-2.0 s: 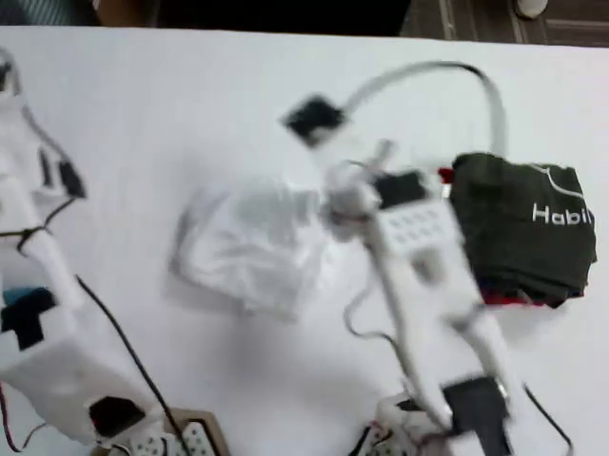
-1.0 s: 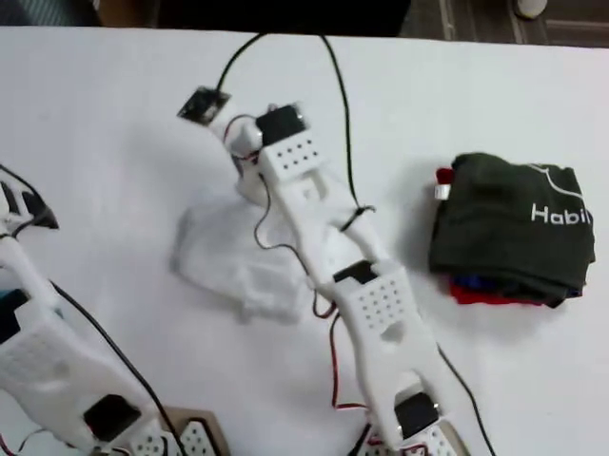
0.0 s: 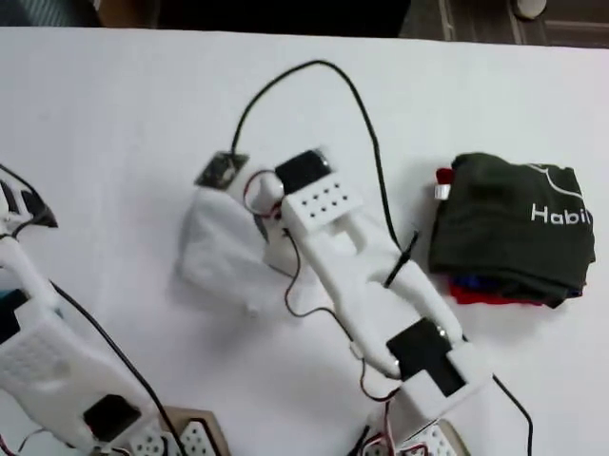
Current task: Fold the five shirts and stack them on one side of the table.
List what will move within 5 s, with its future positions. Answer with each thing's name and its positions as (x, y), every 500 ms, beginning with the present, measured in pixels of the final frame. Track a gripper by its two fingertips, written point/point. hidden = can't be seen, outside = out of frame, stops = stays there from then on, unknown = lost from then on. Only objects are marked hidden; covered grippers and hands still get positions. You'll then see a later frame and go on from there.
left gripper: (57, 227)/(18, 216) (76, 221)/(39, 208) (181, 229)/(150, 201) (199, 223)/(175, 197) (197, 214)/(179, 194) (194, 204)/(182, 191) (199, 213)/(180, 205) (203, 220)/(178, 216) (203, 220)/(178, 216) (200, 229)/(175, 224) (194, 251)/(168, 246)
right gripper: (280, 266)/(288, 260) (308, 237)/(320, 232) (326, 221)/(339, 215) (328, 222)/(343, 216) (327, 228)/(343, 221) (326, 234)/(343, 226) (312, 263)/(332, 253) (305, 291)/(325, 278) (310, 308)/(328, 293) (314, 301)/(331, 287) (316, 260)/(334, 250)

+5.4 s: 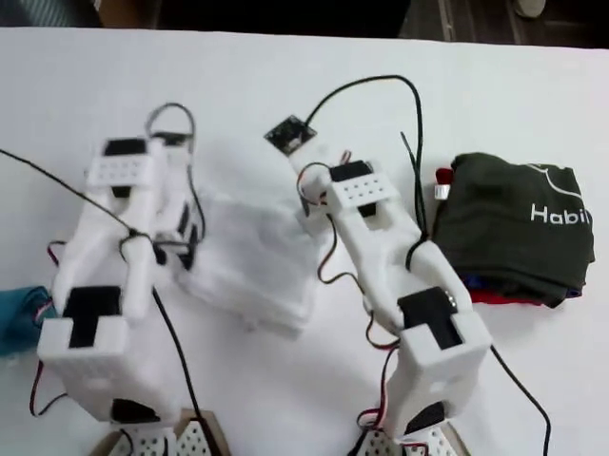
white shirt: (252, 259) (253, 259) (254, 259) (254, 259) (254, 259) (261, 249) stops
left gripper: (188, 269)/(162, 264) (199, 276)/(191, 269) (200, 276)/(192, 270) (200, 276)/(192, 270) (200, 276)/(192, 270) (202, 276)/(194, 269) (202, 275)/(194, 268) (200, 263)/(190, 256) (143, 253)/(121, 251) (103, 250)/(75, 250) (87, 256)/(58, 254)
right gripper: (318, 228)/(336, 219) (329, 213)/(350, 204) (320, 225)/(345, 214) (310, 243)/(337, 230) (317, 251)/(328, 244) (331, 218)/(341, 212) (331, 214)/(343, 209) (332, 203)/(351, 197) (299, 206)/(320, 195) (277, 197)/(299, 185) (272, 191)/(294, 176)

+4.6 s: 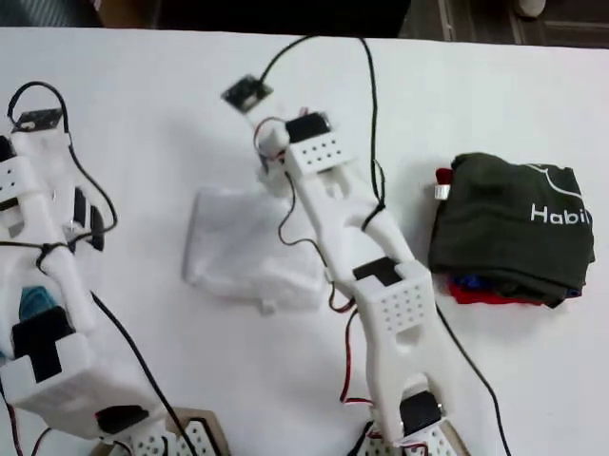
white shirt: (261, 246) (261, 246) (261, 246) (261, 245) (262, 247) (260, 249) (260, 249) (261, 249) (262, 249) (261, 250) (279, 240)
left gripper: (101, 251)/(72, 251) (82, 258)/(53, 255) (64, 270)/(35, 262) (65, 272)/(35, 263) (65, 272)/(35, 263) (64, 271)/(35, 263) (64, 271)/(35, 263) (65, 271)/(35, 263) (65, 271)/(35, 263) (65, 271)/(35, 263) (116, 247)/(85, 244)
right gripper: (276, 192)/(299, 180) (270, 199)/(293, 181) (263, 233)/(286, 205) (263, 233)/(283, 210) (265, 232)/(280, 216) (264, 221)/(284, 201) (261, 211)/(284, 190) (262, 217)/(283, 199) (265, 225)/(281, 210) (266, 226)/(277, 216) (290, 211)/(300, 204)

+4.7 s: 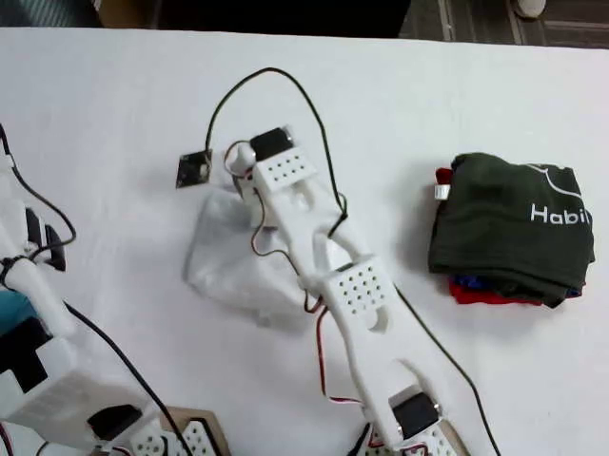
white shirt: (261, 251) (291, 232) (309, 219) (315, 214) (321, 213) (327, 213) (331, 210) stops
left gripper: (65, 271)/(35, 263) (150, 231)/(119, 231) (234, 210)/(205, 214) (273, 217)/(246, 217) (283, 222)/(253, 219) (294, 218)/(259, 215) (301, 214)/(264, 210) (308, 211)/(270, 206) (316, 205)/(270, 211) (318, 208)/(270, 219) (312, 213)/(277, 222)
right gripper: (266, 227)/(276, 219) (307, 200)/(316, 194) (330, 184)/(340, 180) (340, 183)/(350, 179) (344, 184)/(353, 180) (344, 184)/(353, 180) (344, 182)/(354, 178) (345, 179)/(355, 175) (345, 178)/(355, 174) (346, 178)/(356, 174) (349, 184)/(360, 180)

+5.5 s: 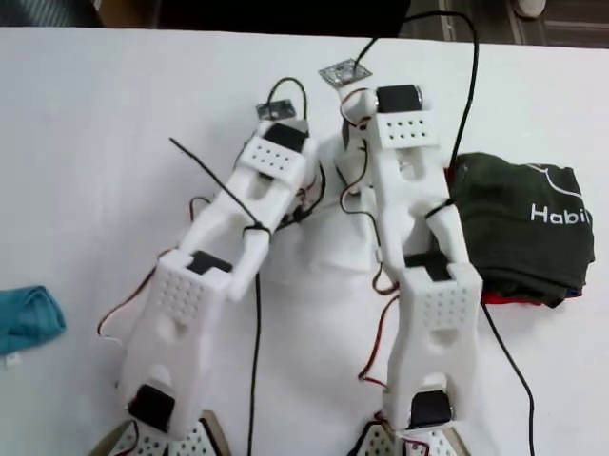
white shirt: (325, 214) (327, 215) (328, 217) (329, 219) (320, 221) (319, 221) (312, 224) (306, 229) (306, 229) (307, 228) (314, 224)
left gripper: (301, 218)/(287, 220) (301, 213)/(289, 215) (301, 208)/(290, 209) (301, 203)/(291, 203) (280, 225)/(270, 223) (280, 223)/(271, 220) (295, 202)/(259, 206) (213, 181)/(175, 194) (191, 181)/(155, 196) stops
right gripper: (354, 193)/(366, 189) (379, 208)/(395, 205) (403, 224)/(423, 221) (428, 239)/(451, 237) (358, 199)/(383, 194) (351, 209)/(377, 203) (347, 211)/(372, 204) (323, 220)/(350, 211) (332, 231)/(357, 221) (339, 226)/(357, 219) (354, 210)/(367, 206)

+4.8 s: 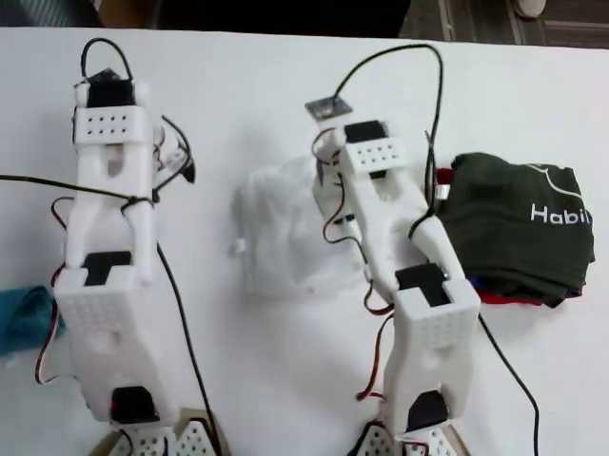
white shirt: (307, 228) (324, 219) (324, 219) (324, 220) (324, 221) (324, 222) (324, 222) (324, 223) (324, 229) (322, 231) (316, 227)
left gripper: (191, 182)/(155, 198) (191, 182)/(155, 198) (191, 182)/(155, 198) (191, 182)/(155, 198) (191, 182)/(155, 198) (191, 182)/(155, 198) (190, 182)/(154, 198) (191, 182)/(155, 198) (191, 182)/(155, 198) (191, 182)/(155, 198) (212, 200)/(176, 215)
right gripper: (343, 220)/(355, 217) (372, 195)/(384, 190) (359, 209)/(382, 204) (359, 208)/(382, 203) (359, 207)/(382, 202) (360, 206)/(383, 201) (349, 223)/(372, 218) (348, 226)/(371, 220) (347, 235)/(364, 229) (345, 235)/(357, 230) (343, 230)/(355, 225)

